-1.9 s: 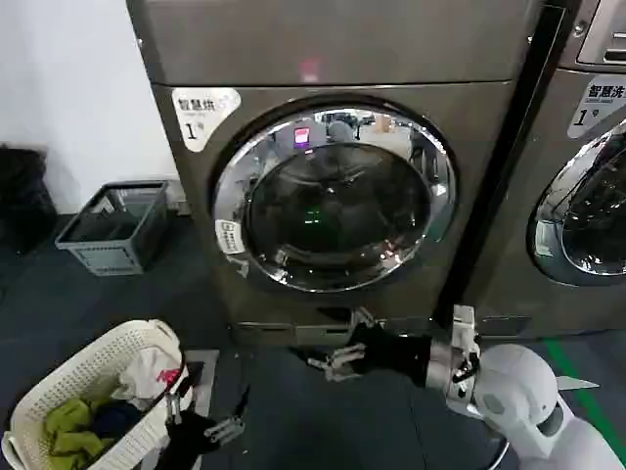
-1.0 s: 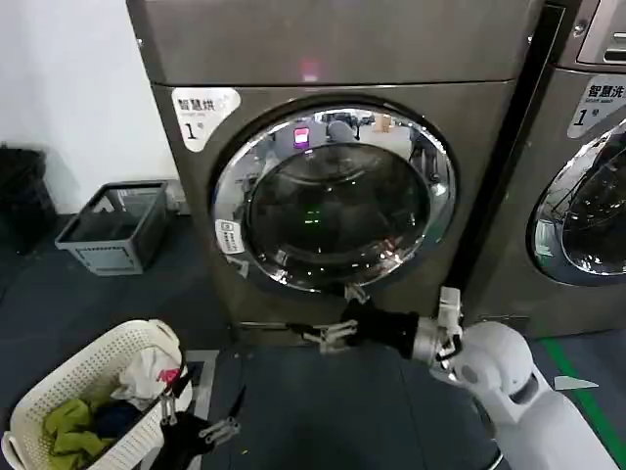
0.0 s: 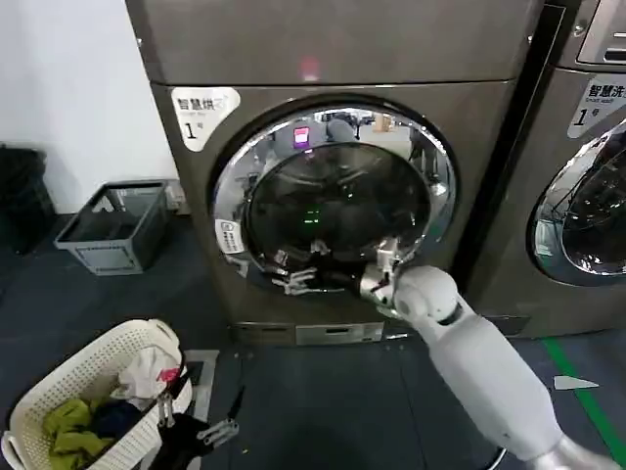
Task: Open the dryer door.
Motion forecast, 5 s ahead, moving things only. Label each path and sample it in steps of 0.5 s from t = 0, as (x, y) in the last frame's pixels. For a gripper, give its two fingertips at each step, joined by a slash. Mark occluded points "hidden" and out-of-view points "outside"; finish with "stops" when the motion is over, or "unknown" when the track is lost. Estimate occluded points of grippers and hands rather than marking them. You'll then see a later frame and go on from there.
round chrome and glass dryer door: (335, 200) (335, 200) (335, 200) (335, 200) (331, 201) (327, 203) (323, 212) (325, 231) (341, 248) (360, 264) (390, 282)
left gripper: (191, 370)/(245, 385) (188, 365)/(242, 380) (189, 360)/(242, 376) (184, 351)/(238, 367) (159, 337)/(215, 350) (129, 322)/(187, 332) (111, 304)/(165, 314) (117, 287)/(167, 299) (168, 289)/(209, 317) (229, 295)/(259, 343) (284, 299)/(308, 360)
right gripper: (256, 274)/(289, 245) (234, 267)/(266, 237) (224, 261)/(256, 233) (218, 260)/(249, 232) (209, 270)/(241, 238) (200, 282)/(233, 244) (203, 310)/(232, 264) (224, 351)/(248, 295) (280, 382)/(287, 319) (343, 410)/(330, 341) (417, 424)/(400, 357)

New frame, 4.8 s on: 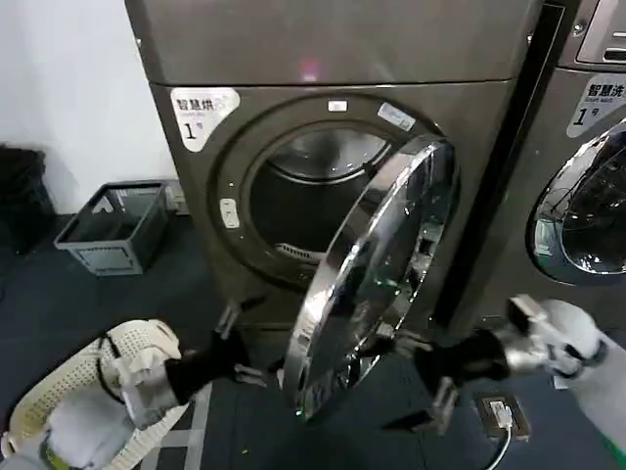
round chrome and glass dryer door: (372, 274) (416, 293) (458, 308) (491, 313) (515, 315) (534, 315) (548, 313) (560, 307) (569, 296) (574, 280) (576, 267)
left gripper: (265, 299)/(290, 358) (312, 300)/(335, 363) (357, 300)/(380, 364) (398, 291)/(423, 354) (430, 284)/(458, 347) (456, 280)/(487, 342) (484, 276)/(512, 339) (510, 265)/(535, 328) (525, 251)/(548, 309) (525, 241)/(550, 296) (517, 235)/(542, 288)
right gripper: (381, 427)/(356, 353) (470, 419)/(466, 363) (541, 413)/(554, 370) outside outside outside outside outside outside outside outside

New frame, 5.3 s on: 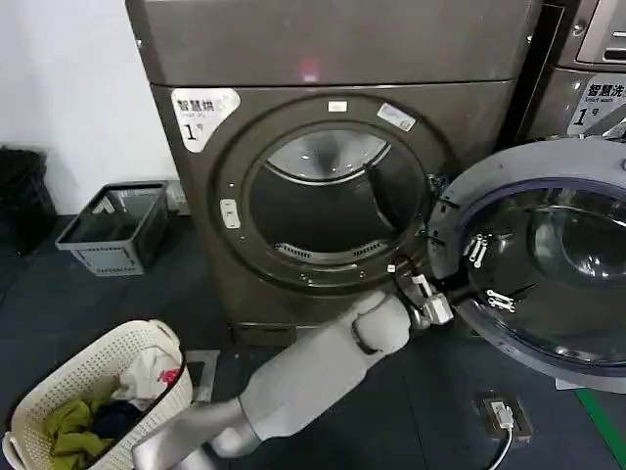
round chrome and glass dryer door: (576, 264) (575, 260) (574, 252) (572, 247) stops
left gripper: (514, 234)/(536, 284) (512, 237)/(537, 285) (507, 238)/(535, 284) (494, 233)/(529, 288) (499, 245)/(531, 298) (495, 271)/(521, 332) (425, 287)/(437, 352) (330, 296)/(352, 350) (253, 312)/(275, 354) (192, 327)/(217, 358) (150, 346)/(177, 368)

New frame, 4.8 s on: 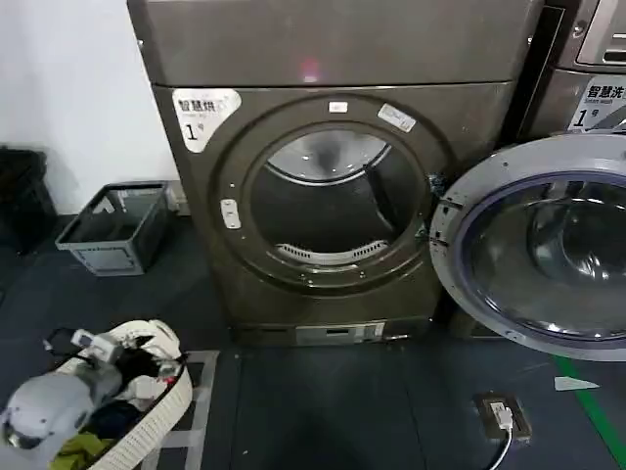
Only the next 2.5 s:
left gripper: (155, 336)/(183, 360) (144, 360)/(168, 380) (134, 385)/(153, 399) (132, 383)/(148, 399) (133, 387)/(148, 401) (134, 389)/(147, 401)

